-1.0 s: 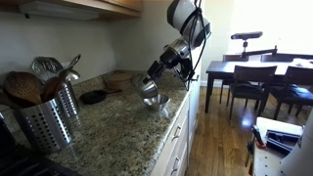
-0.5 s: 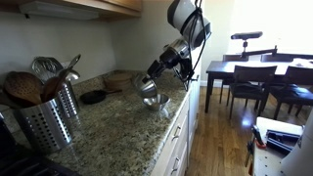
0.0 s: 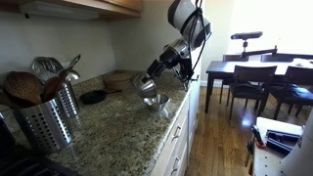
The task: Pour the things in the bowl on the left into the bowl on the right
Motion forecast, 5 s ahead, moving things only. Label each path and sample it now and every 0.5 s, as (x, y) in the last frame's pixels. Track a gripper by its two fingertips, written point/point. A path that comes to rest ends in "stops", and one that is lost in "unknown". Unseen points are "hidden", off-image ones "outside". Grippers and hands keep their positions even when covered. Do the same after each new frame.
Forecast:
stainless steel bowl: (144, 87) (146, 86) (147, 85) (148, 85) (149, 85) (149, 86) stops
gripper: (144, 83)/(144, 83) (145, 83)/(144, 82) (147, 82)/(146, 82) (148, 82)/(147, 82) (148, 82)/(148, 82) (149, 83)/(149, 82) (149, 83)/(149, 82) (150, 83)/(150, 82) (150, 82)/(151, 81) stops

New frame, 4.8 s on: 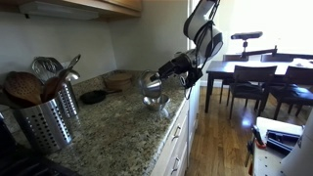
stainless steel bowl: (151, 84) (152, 84) (152, 84) (153, 84) (151, 87) (144, 88) (139, 91) (136, 97) (134, 101) (132, 106) (131, 112)
gripper: (151, 82)/(152, 81) (152, 81)/(152, 80) (154, 81)/(154, 81) (154, 82)/(155, 81) (151, 85)/(151, 84) (143, 85)/(143, 85) (136, 90)/(136, 89) (133, 96)/(132, 96) (129, 100)/(128, 101) (128, 107)/(127, 107) (125, 112)/(125, 113)

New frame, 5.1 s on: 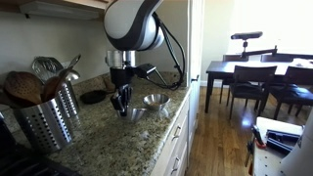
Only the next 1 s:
stainless steel bowl: (131, 113) (129, 120) (130, 120)
gripper: (124, 114)/(124, 115) (122, 123)/(121, 125) (123, 125)/(122, 126)

